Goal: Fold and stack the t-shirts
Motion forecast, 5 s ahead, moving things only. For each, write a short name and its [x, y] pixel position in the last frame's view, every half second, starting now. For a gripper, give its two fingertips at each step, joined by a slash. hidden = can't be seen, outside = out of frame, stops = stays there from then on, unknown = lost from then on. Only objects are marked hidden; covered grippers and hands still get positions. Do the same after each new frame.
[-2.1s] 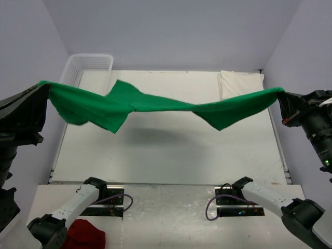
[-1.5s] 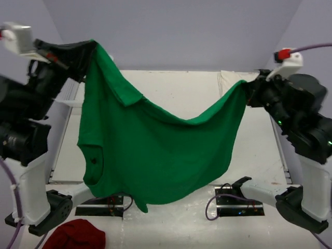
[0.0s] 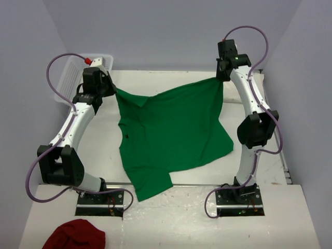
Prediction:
green t-shirt: [169, 132] [169, 132] [170, 131] [171, 129] [174, 135] [173, 139] stops
robot's left gripper: [115, 87]/[115, 87] [120, 91]/[120, 91] [112, 86]/[112, 86] [111, 88]/[111, 88] [125, 100]/[125, 100] [126, 107]/[126, 107] [132, 119]/[132, 119] [130, 125]/[135, 124] [138, 121]/[138, 121] [140, 121]/[140, 121] [137, 127]/[137, 127]
robot's right gripper: [223, 80]/[223, 80] [223, 84]/[223, 84] [224, 78]/[224, 78] [226, 76]/[226, 76] [222, 85]/[222, 85] [220, 100]/[220, 100] [219, 101]/[219, 101] [217, 100]/[217, 100] [216, 102]/[216, 102] [214, 104]/[214, 104] [212, 107]/[212, 107]

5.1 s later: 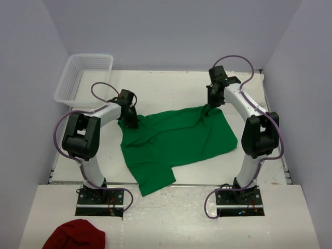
green t-shirt: [173, 141] [167, 141] [163, 141] [160, 141] [158, 142] stops
robot's left gripper: [137, 127]/[137, 127] [129, 128]/[129, 128] [123, 127]/[123, 127] [122, 128]/[122, 128] [121, 129]/[121, 129] [120, 133]/[120, 133] [122, 129]/[123, 129] [130, 129]/[131, 129] [133, 147]/[133, 147] [138, 156]/[138, 156] [140, 153]/[140, 153]
robot's right gripper: [212, 107]/[212, 107] [209, 108]/[209, 108] [202, 108]/[202, 108] [192, 109]/[192, 109] [183, 116]/[197, 117] [190, 107]/[201, 110] [193, 124]/[204, 126] [197, 127]/[209, 129] [206, 128]/[206, 128] [204, 121]/[204, 121] [204, 122]/[204, 122]

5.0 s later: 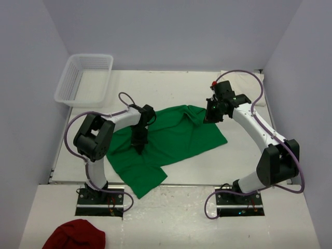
green t-shirt: [157, 142] [160, 138] [164, 126] [161, 119] stops
robot's left gripper: [140, 153]/[140, 153] [142, 146]/[142, 146] [145, 125]/[145, 125] [141, 115]/[142, 115] [127, 100]/[139, 100] [121, 140]/[127, 140] [124, 146]/[130, 145] [125, 150]/[131, 149] [127, 147]/[130, 146] [129, 147]/[129, 147] [131, 140]/[131, 140]
robot's right gripper: [204, 122]/[204, 122] [204, 122]/[204, 122] [204, 121]/[204, 121] [203, 123]/[203, 123] [199, 121]/[207, 122] [200, 113]/[215, 115] [205, 122]/[220, 123] [204, 122]/[219, 124] [204, 123]/[218, 125] [203, 128]/[217, 131] [204, 140]/[216, 144]

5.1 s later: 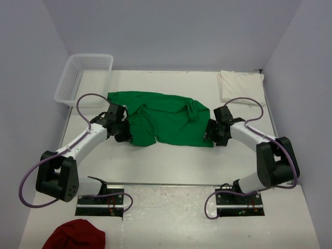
green t-shirt: [162, 118] [162, 118] [161, 118] [160, 118] [152, 122] [145, 120] [144, 108] [144, 114] [145, 128] [152, 128] [162, 129]
robot's left gripper: [132, 140]/[132, 140] [133, 136]/[133, 136] [134, 135]/[134, 135] [131, 135]/[131, 135] [112, 112]/[112, 112] [65, 85]/[65, 85] [42, 51]/[42, 51] [67, 66]/[67, 66] [54, 65]/[54, 65] [134, 61]/[134, 61] [134, 81]/[134, 81]
robot's right gripper: [204, 140]/[216, 144] [205, 142]/[214, 147] [208, 144]/[211, 146] [211, 144]/[211, 144] [216, 112]/[216, 112] [243, 80]/[243, 80] [258, 69]/[258, 69] [267, 94]/[267, 94] [279, 97]/[279, 97] [235, 93]/[235, 93] [221, 88]/[221, 88]

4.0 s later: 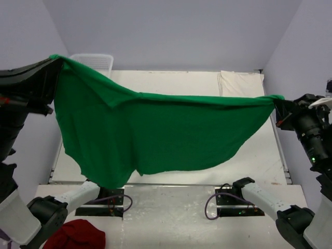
green t-shirt: [144, 128] [153, 128] [162, 129] [171, 130] stops
robot's left gripper: [61, 54]/[61, 54] [137, 68]/[137, 68] [134, 82]/[134, 82] [137, 89]/[137, 89] [138, 99]/[138, 99] [141, 110]/[141, 110] [141, 117]/[141, 117] [139, 123]/[139, 123] stops
robot's right gripper: [276, 97]/[276, 97] [231, 93]/[231, 93] [221, 89]/[221, 89] [226, 92]/[226, 92] [222, 97]/[222, 97] [225, 98]/[225, 98] [225, 102]/[225, 102] [225, 104]/[225, 104] [225, 104]/[225, 104] [224, 110]/[225, 110] [215, 108]/[229, 109]

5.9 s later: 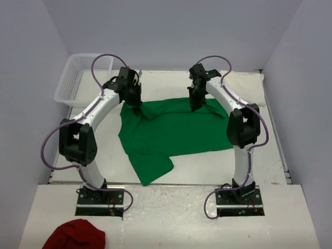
robot's left gripper: [141, 105]/[141, 105] [141, 109]/[141, 109] [137, 98]/[137, 98] [138, 93]/[138, 93] [136, 103]/[137, 102] [135, 99]/[136, 99] [135, 95]/[136, 95] [137, 98]/[138, 98] [136, 100]/[138, 99] [137, 99]/[139, 98] [139, 99]/[141, 98]
robot's right gripper: [193, 111]/[193, 111] [169, 113]/[175, 113] [155, 118]/[160, 118] [153, 121]/[159, 121] [155, 120]/[159, 119] [151, 110]/[156, 108] [145, 114]/[152, 112] [145, 116]/[150, 115] [148, 117]/[151, 116] [149, 118]/[154, 117] [152, 117]/[152, 117]

